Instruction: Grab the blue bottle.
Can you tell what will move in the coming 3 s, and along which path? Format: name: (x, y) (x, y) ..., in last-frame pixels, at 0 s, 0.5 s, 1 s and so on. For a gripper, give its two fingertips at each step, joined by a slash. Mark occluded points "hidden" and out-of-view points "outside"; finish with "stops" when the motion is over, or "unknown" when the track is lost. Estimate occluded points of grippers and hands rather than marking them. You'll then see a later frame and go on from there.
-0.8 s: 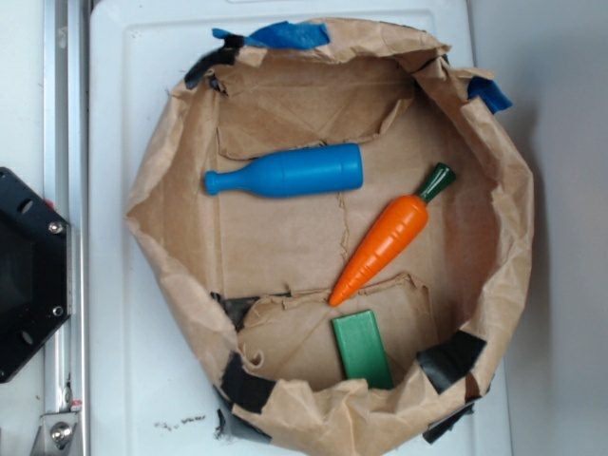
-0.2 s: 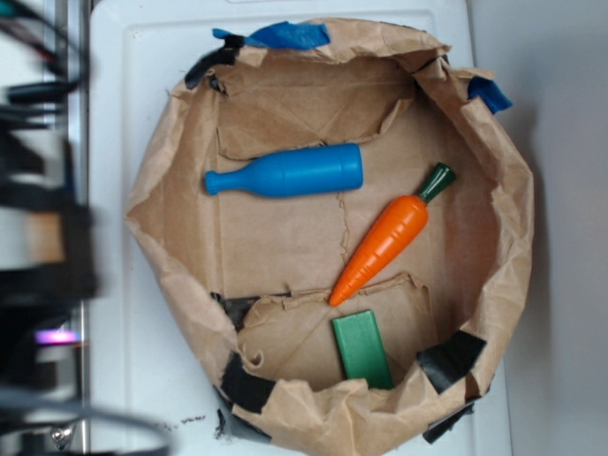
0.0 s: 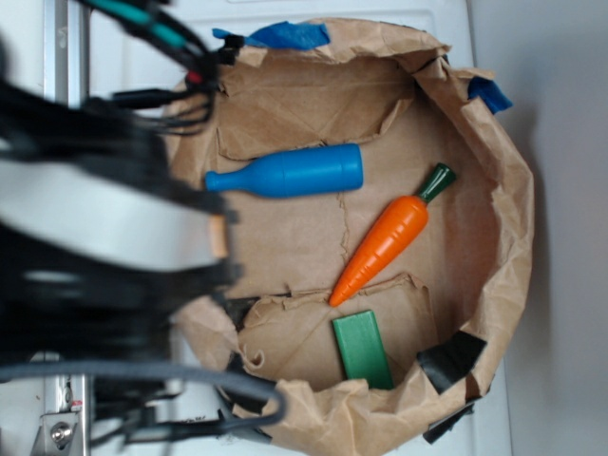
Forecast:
blue plastic bottle: (290, 173) hidden (290, 173) (297, 180) (302, 185) stops
robot's right gripper: (163, 188)/(170, 322) (303, 159)/(310, 271) (246, 153)/(250, 237) (258, 150)/(264, 228) (285, 148)/(301, 225) (288, 152)/(299, 213) (287, 147)/(297, 209)

